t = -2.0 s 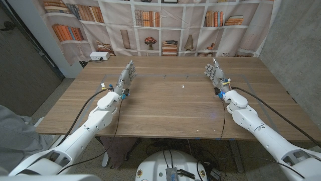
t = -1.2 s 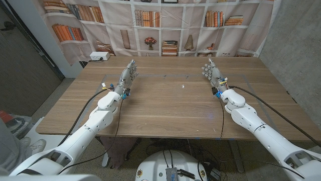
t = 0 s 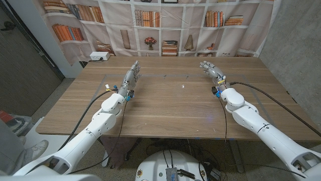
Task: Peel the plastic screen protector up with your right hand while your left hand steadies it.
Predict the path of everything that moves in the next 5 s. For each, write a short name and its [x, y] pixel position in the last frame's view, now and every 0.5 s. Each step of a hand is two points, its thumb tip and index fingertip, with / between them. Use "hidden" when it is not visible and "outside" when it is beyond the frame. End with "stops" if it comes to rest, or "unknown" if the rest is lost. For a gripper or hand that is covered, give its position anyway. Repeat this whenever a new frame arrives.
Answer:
left robot hand: [137, 61]/[139, 63] [137, 62]/[139, 64] [139, 62]/[141, 65] [141, 62]/[143, 65] [142, 62]/[143, 64] [142, 61]/[144, 63] stops
right robot hand: [200, 63]/[204, 61] [196, 65]/[202, 61] [194, 68]/[199, 62] [193, 70]/[198, 62] [192, 73]/[195, 64] [188, 75]/[190, 70] [186, 77]/[187, 73] [185, 79]/[187, 75] [184, 80]/[186, 77] [183, 82]/[186, 79] [183, 85]/[186, 81]

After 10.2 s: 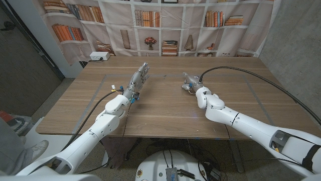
clear plastic screen protector: [179, 92] [179, 92] [179, 92] [179, 91] [178, 90] [177, 87] [177, 83] [179, 77] [180, 70] [182, 64] [184, 58]
left robot hand: [146, 62]/[147, 64] [146, 63]/[148, 64] [147, 63]/[149, 64] [147, 63]/[149, 64] [146, 63]/[148, 64] [146, 63]/[148, 64] [147, 62]/[149, 63] [149, 61]/[151, 62] [151, 59]/[154, 61] [153, 58]/[159, 60] [159, 58]/[164, 60]
right robot hand: [182, 87]/[184, 84] [182, 87]/[184, 85] [183, 87]/[184, 85] [182, 86]/[183, 84] [181, 84]/[182, 82] [182, 79]/[183, 78] [183, 76]/[184, 74] [185, 71]/[186, 69] [187, 64]/[188, 63] [189, 58]/[190, 56] [190, 51]/[191, 49]

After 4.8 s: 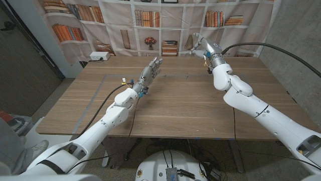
left robot hand: [156, 57]/[162, 59] [163, 60]/[168, 61] [167, 61]/[171, 62] [171, 62]/[174, 62] [172, 63]/[176, 64] [172, 64]/[176, 65] [170, 64]/[175, 66] [170, 64]/[173, 68] stops
right robot hand: [190, 53]/[191, 51] [191, 48]/[191, 46] [188, 47]/[189, 46] [186, 48]/[187, 47] [186, 50]/[186, 48] [186, 51]/[187, 50] [186, 53]/[187, 52] [187, 54]/[188, 53] [186, 54]/[187, 53] [181, 56]/[182, 54] [180, 56]/[181, 54]

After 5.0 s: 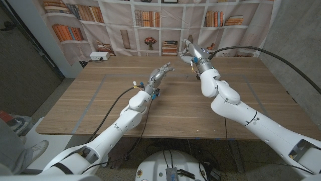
clear plastic screen protector: [180, 60] [181, 58] [181, 58] [180, 60] [180, 61] [182, 61] [184, 61] [184, 62] [181, 64] [179, 66] [176, 68]
right robot hand: [180, 56]/[181, 54] [184, 53]/[185, 51] [183, 53]/[184, 51] [178, 57]/[179, 54] [178, 58]/[179, 56] [180, 58]/[182, 55] [183, 57]/[184, 55] [182, 59]/[184, 56] [180, 62]/[181, 59] [177, 65]/[179, 62] [174, 67]/[176, 64]

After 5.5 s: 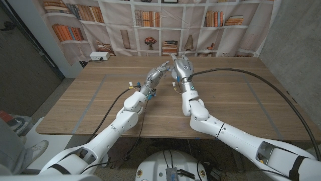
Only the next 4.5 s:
left robot hand: [169, 61]/[173, 68] [170, 62]/[174, 68] [171, 63]/[174, 67] [171, 63]/[175, 67] [173, 61]/[175, 66] [174, 59]/[176, 64] stops
right robot hand: [171, 70]/[173, 67] [171, 68]/[173, 65] [172, 66]/[174, 63] [173, 64]/[175, 61] [171, 63]/[173, 60] [171, 65]/[173, 62] [172, 66]/[173, 62] [172, 68]/[173, 63] [171, 70]/[172, 66] [170, 74]/[171, 69]

